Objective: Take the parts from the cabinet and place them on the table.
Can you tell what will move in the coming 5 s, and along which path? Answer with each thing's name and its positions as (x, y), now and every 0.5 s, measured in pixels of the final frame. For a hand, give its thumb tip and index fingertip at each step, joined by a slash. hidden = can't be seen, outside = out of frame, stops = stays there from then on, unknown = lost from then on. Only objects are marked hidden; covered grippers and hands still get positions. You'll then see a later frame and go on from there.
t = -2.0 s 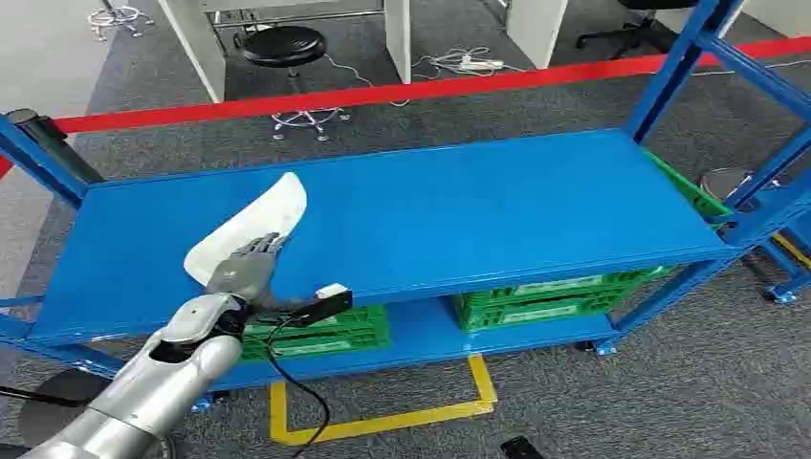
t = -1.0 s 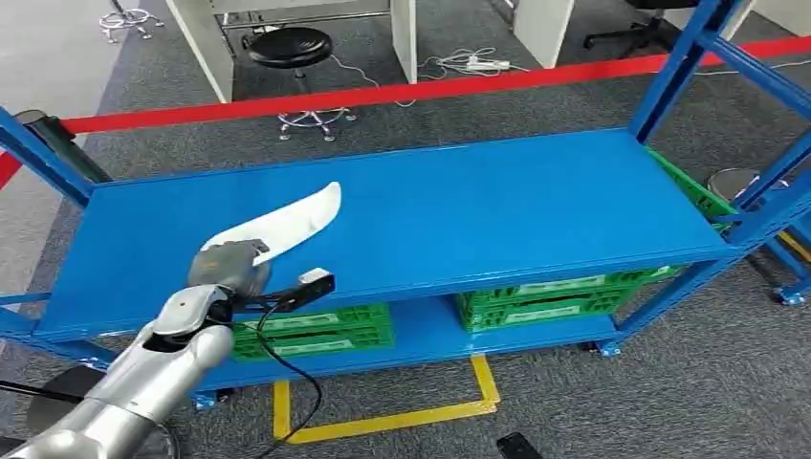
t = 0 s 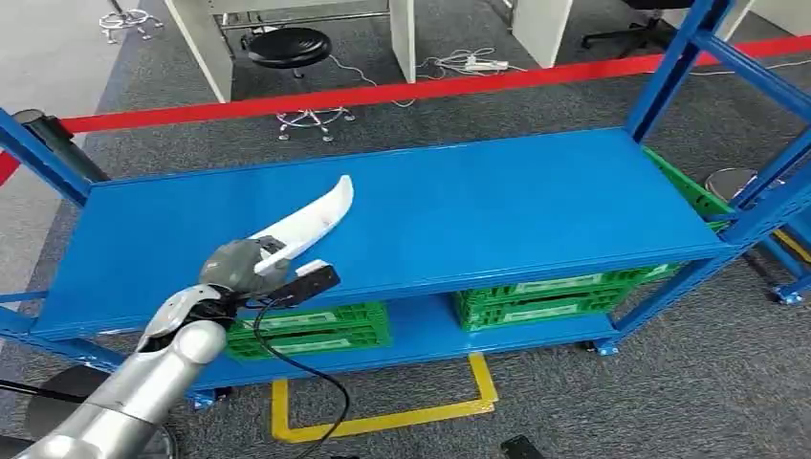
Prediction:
white curved plastic part: (298, 228) (307, 218) (260, 155) (248, 136) (247, 131) (240, 138) (239, 158) (241, 162) (241, 164) (242, 167) (253, 172)
left robot hand: (284, 264)/(281, 245) (285, 246)/(276, 227) (236, 204)/(222, 184) (219, 198)/(205, 177) (215, 199)/(200, 181) (208, 214)/(193, 195) (206, 234)/(189, 216) (207, 238)/(190, 220) (207, 241)/(191, 222) (207, 243)/(191, 224) (214, 248)/(199, 229)

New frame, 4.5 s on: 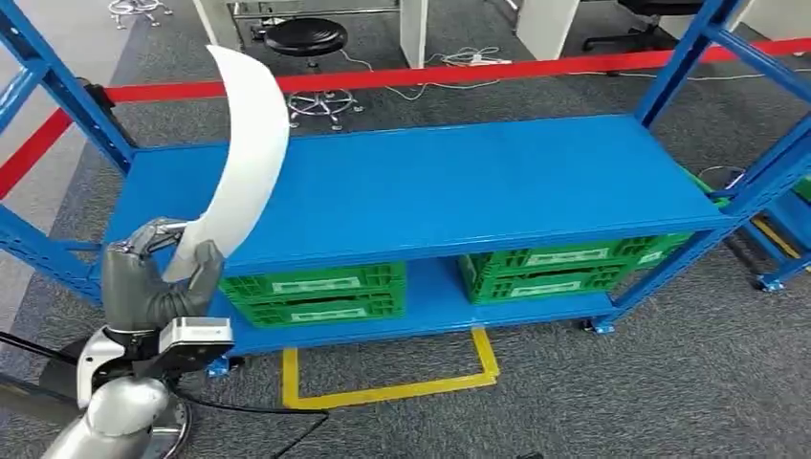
white curved plastic part: (242, 167) (253, 172) (265, 177) (270, 179) (272, 177) (276, 177) (276, 177) (276, 180) (280, 181) stops
left robot hand: (207, 243)/(191, 224) (214, 248)/(199, 229) (222, 252)/(207, 235) (226, 255)/(212, 237) (228, 255)/(215, 235) (230, 255)/(219, 234) (230, 255)/(218, 234) (228, 257)/(217, 236) (232, 257)/(221, 237) stops

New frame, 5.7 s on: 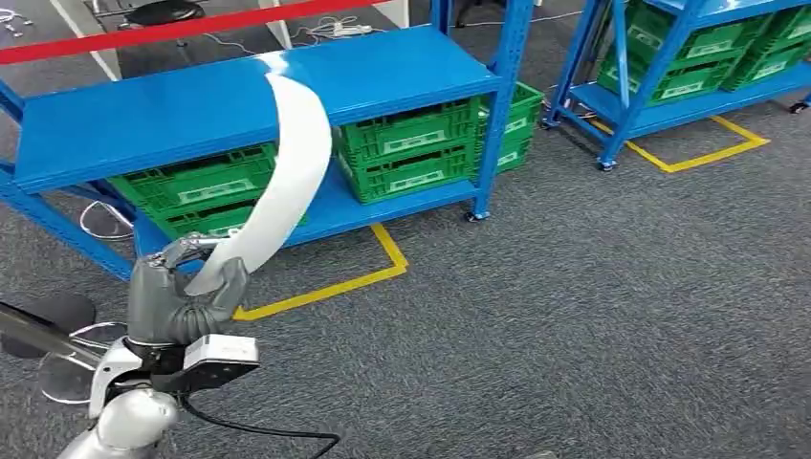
white curved plastic part: (285, 185) (284, 184) (282, 182) (279, 181) (267, 180) (255, 179) (259, 191) (264, 204) (264, 204) (263, 204) (270, 204)
left robot hand: (236, 261)/(224, 240) (236, 260)/(223, 239) (237, 259)/(222, 239) (235, 259)/(220, 238) (224, 259)/(209, 238) (213, 259)/(198, 238) (216, 269)/(200, 249) (219, 280)/(203, 260) stops
standing person's hand: outside outside outside outside outside (663, 70)/(665, 74) (589, 59)/(590, 63) (516, 48)/(514, 52) (437, 42)/(436, 46) (359, 41)/(357, 45) (281, 46)/(278, 49)

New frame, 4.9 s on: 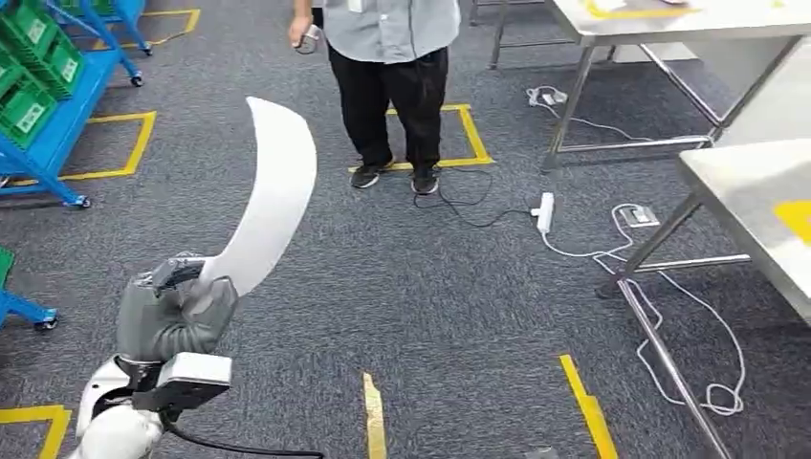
standing person's hand: (295, 44)/(293, 48) (223, 51)/(219, 53) (144, 63)/(140, 65) (65, 76)/(60, 77) outside outside outside outside outside outside outside

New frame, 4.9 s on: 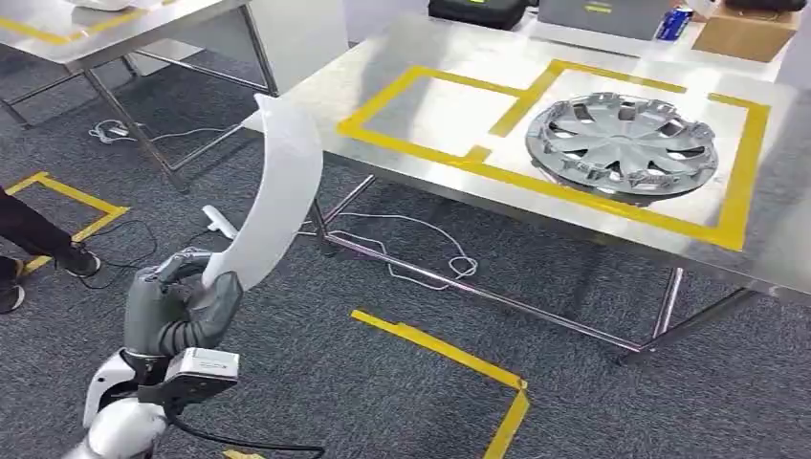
white curved plastic part: (279, 200) (281, 202) (283, 203) (279, 204) (274, 203) (277, 203) (275, 203) (274, 205) (270, 202) (265, 202) (263, 203)

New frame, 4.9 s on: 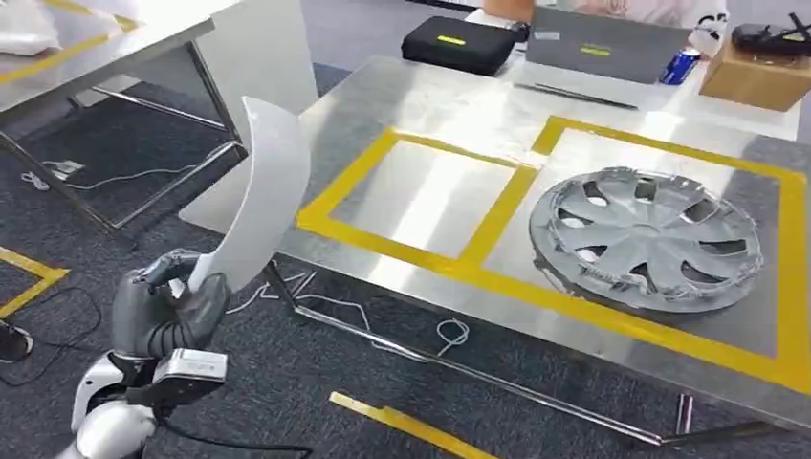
white curved plastic part: (264, 203) (260, 204) (245, 202) (224, 197) (226, 190) (245, 186) (228, 184) (184, 175) (130, 146) (188, 99) (182, 84)
left robot hand: (217, 276)/(201, 257) (214, 278)/(198, 259) (204, 275)/(186, 257) (195, 267)/(176, 250) (194, 256)/(177, 239) (197, 245)/(185, 227) (178, 235)/(167, 217) (144, 225)/(130, 208) (103, 204)/(82, 188) (157, 164)/(139, 147) (155, 145)/(138, 128)

